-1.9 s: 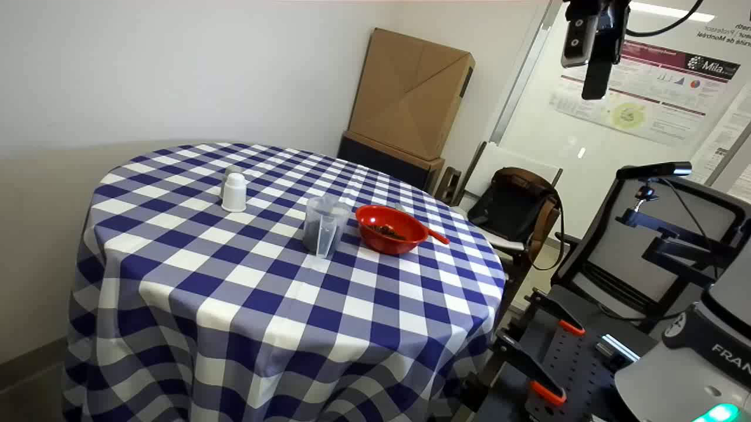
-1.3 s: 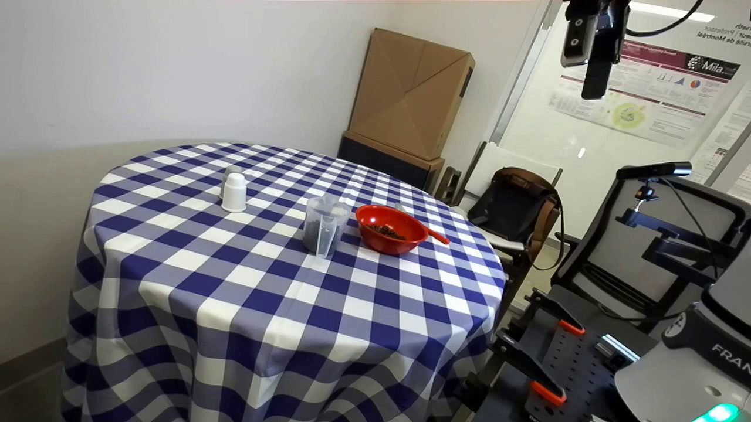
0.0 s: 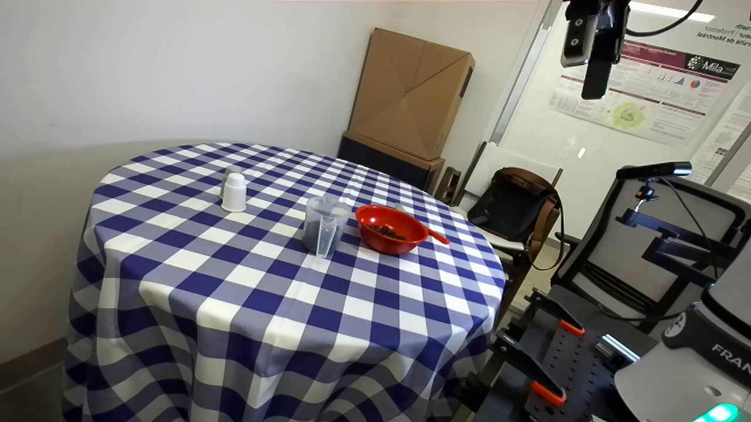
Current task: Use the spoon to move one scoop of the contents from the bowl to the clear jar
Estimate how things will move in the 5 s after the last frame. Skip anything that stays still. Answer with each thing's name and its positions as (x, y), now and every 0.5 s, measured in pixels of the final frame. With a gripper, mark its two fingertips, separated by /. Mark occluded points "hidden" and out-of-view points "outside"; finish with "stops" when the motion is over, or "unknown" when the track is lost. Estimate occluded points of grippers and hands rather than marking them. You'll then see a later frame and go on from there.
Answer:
gripper: (588, 100)/(570, 71) (576, 101)/(552, 83) (547, 112)/(519, 106) (518, 146)/(498, 143) (492, 163)/(473, 163) (474, 190)/(454, 193) (465, 208)/(446, 213) (457, 219)/(438, 225) (453, 228)/(435, 235) (448, 236)/(436, 241) (442, 235)/(438, 237)

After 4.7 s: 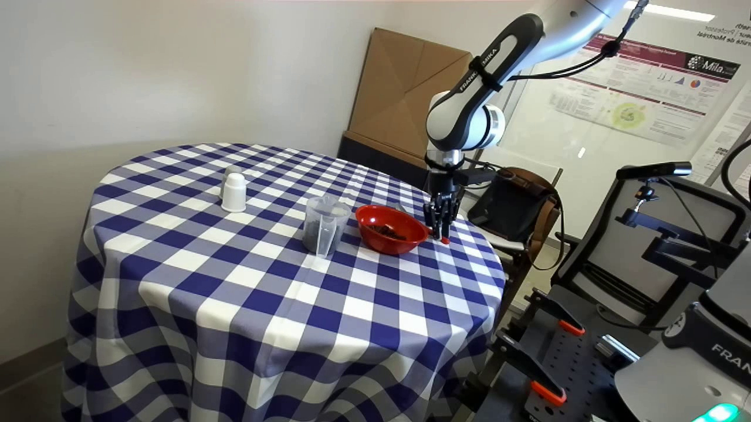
metal spoon with red handle: (421, 224) (420, 207) (419, 190) (418, 174) (425, 165) (427, 163) (426, 178) (424, 193) (423, 205) (419, 210) (416, 219)
gripper: (445, 237)/(437, 240) (441, 235)/(437, 237) (436, 222)/(432, 224) (446, 186)/(443, 188) (464, 161)/(464, 164) (463, 157)/(464, 162) (458, 165)/(460, 171) (458, 179)/(461, 185) (453, 183)/(457, 189) (447, 185)/(452, 191) (443, 193)/(448, 199)

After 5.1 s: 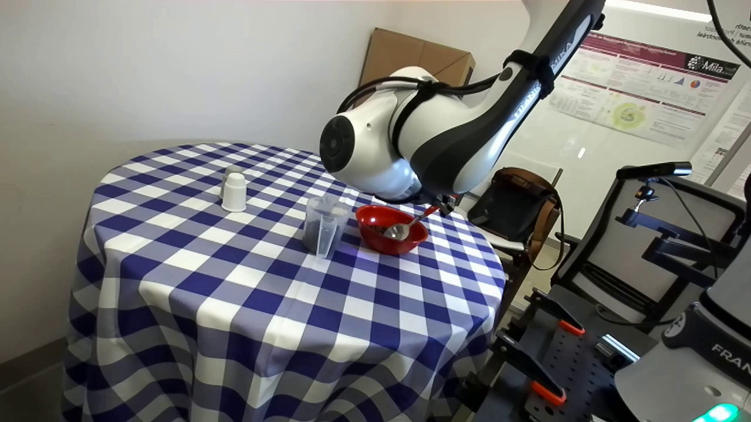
metal spoon with red handle: (415, 220) (419, 227) (422, 233) (424, 238) (428, 240) (430, 242) (427, 244) stops
red bowl: (391, 230) (391, 232) (391, 235) (393, 236) (398, 236) stops
gripper: (442, 194)/(447, 200) (441, 202)/(446, 208) (447, 212)/(451, 219) (452, 219)/(456, 226) (457, 223)/(460, 230) (460, 228)/(462, 234) (459, 232)/(461, 239) (460, 236)/(461, 242) (459, 240)/(460, 245) stops

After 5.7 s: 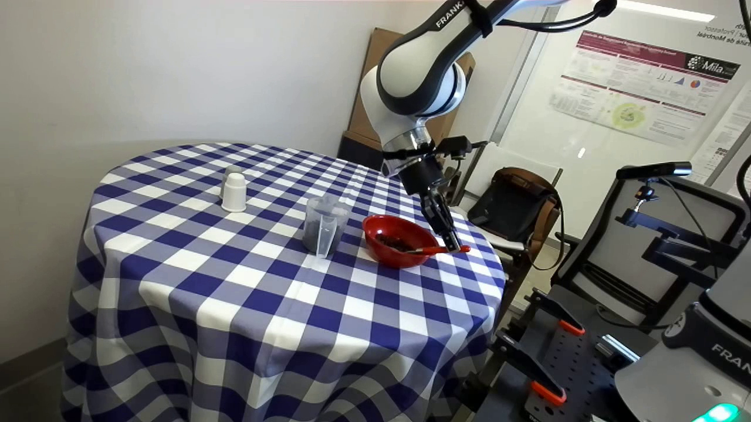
metal spoon with red handle: (421, 249) (412, 245) (410, 237) (406, 232) (403, 226) (399, 221) (386, 207) (377, 198) (373, 197) (369, 199) (366, 200)
gripper: (456, 249)/(455, 252) (451, 245)/(450, 247) (451, 238)/(450, 240) (450, 233)/(447, 235) (446, 227)/(444, 228) (442, 226)/(440, 227) (428, 212)/(426, 214) (418, 202)/(416, 203) (415, 199)/(413, 201) (411, 196)/(409, 199) (409, 198)/(407, 202)

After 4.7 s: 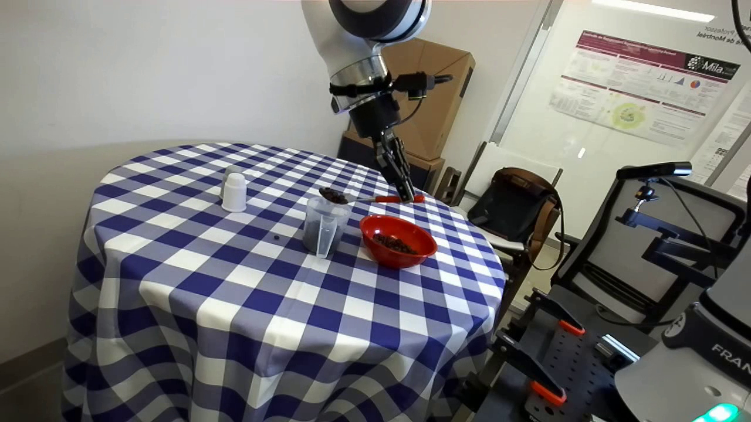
metal spoon with red handle: (367, 199) (363, 197) (359, 190) (355, 185) (354, 182) (355, 180) (367, 177) (396, 173) (425, 167) (440, 177) (432, 194)
gripper: (410, 198)/(408, 202) (407, 196)/(405, 201) (400, 185)/(399, 191) (395, 177)/(395, 184) (395, 176)/(395, 183) (393, 170)/(393, 178) (403, 172)/(403, 180) (435, 171)/(433, 178) (460, 167)/(457, 171) (472, 182)/(469, 185) (465, 198)/(462, 200)

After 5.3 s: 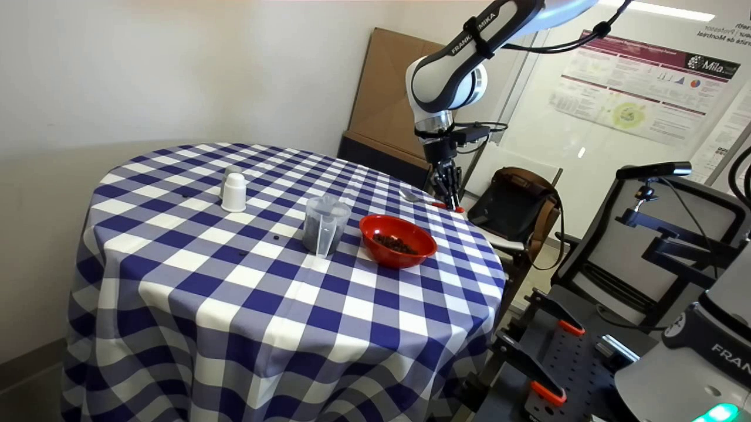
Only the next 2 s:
metal spoon with red handle: (428, 203) (420, 221) (422, 227) stops
gripper: (456, 208)/(452, 210) (449, 226)/(446, 229) (453, 230)/(445, 236) (445, 214)/(426, 220) (453, 149)/(431, 149)

